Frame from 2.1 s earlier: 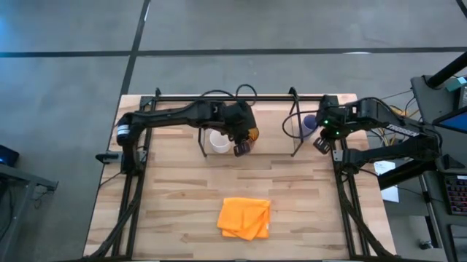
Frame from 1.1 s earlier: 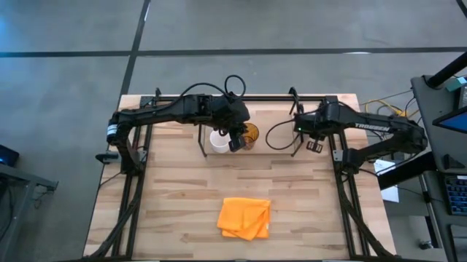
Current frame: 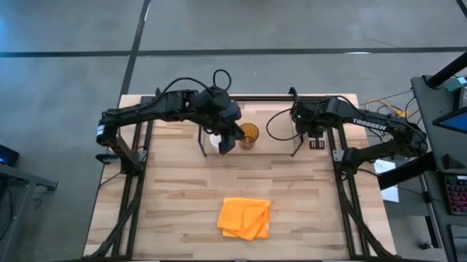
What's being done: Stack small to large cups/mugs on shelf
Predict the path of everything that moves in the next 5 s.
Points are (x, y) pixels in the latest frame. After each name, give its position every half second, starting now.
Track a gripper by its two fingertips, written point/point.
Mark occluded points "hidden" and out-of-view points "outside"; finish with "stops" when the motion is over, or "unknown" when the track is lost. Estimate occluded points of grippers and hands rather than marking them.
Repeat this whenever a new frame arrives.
blue plastic cup: (309, 127) (309, 127) (312, 128) (310, 125) (295, 114) (283, 121) (279, 127) (278, 133) stops
robot's left gripper: (244, 134)/(245, 137) (243, 132)/(243, 135) (243, 132)/(243, 135) (243, 132)/(243, 135) (243, 132)/(243, 135) (242, 133)/(243, 136) (238, 130)/(239, 133) (235, 126)/(235, 129) stops
robot's right gripper: (311, 132)/(311, 129) (311, 132)/(311, 129) (314, 129)/(314, 129) (318, 128)/(318, 128) (304, 116)/(304, 116) (286, 126)/(286, 126) (283, 136)/(283, 136) (277, 138)/(277, 138) (276, 140)/(276, 140) (276, 141)/(276, 140) (278, 138)/(279, 136)

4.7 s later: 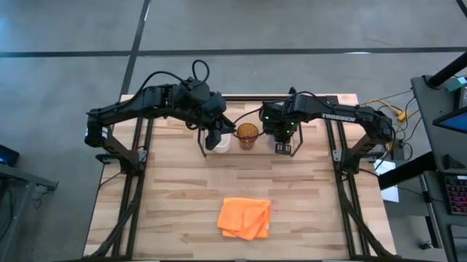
robot's left gripper: (235, 126)/(235, 129) (235, 126)/(235, 129) (234, 128)/(234, 131) (213, 124)/(213, 128) (200, 131)/(199, 135) (189, 128)/(189, 131) (185, 130)/(185, 133) (178, 136)/(178, 139) (172, 138)/(171, 140) (177, 143)/(177, 145) (183, 147)/(183, 149)
robot's right gripper: (278, 141)/(278, 139) (275, 134)/(275, 132) (274, 130)/(274, 128) (291, 141)/(290, 138) (299, 143)/(299, 141) (287, 131)/(286, 128) (291, 135)/(290, 132) (304, 137)/(304, 135) (312, 139)/(312, 137) (312, 143)/(312, 141) (305, 146)/(304, 144)

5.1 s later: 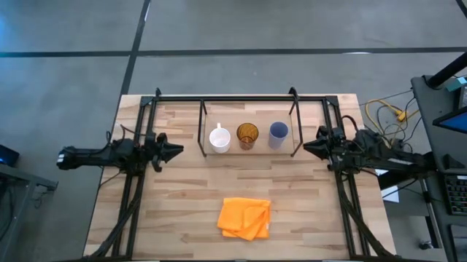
robot's left gripper: (184, 148)/(183, 150) (186, 151)/(185, 154) (188, 153)/(188, 156) stops
robot's right gripper: (303, 147)/(303, 145) (297, 155)/(296, 153) stops

